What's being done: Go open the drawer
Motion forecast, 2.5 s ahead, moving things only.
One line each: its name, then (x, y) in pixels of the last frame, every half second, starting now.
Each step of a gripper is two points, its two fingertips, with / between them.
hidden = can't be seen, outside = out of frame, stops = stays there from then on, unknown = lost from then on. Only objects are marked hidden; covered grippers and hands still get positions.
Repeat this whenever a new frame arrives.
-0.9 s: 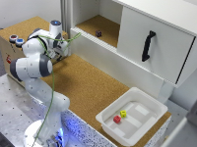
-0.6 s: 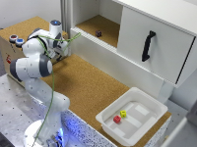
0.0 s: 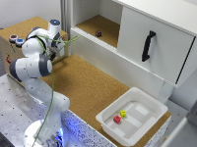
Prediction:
gripper: (57, 55)/(50, 48) (59, 56)/(52, 49) (61, 57)/(54, 50) (61, 57)/(55, 51) (60, 55)/(58, 53) (60, 55)/(59, 53)

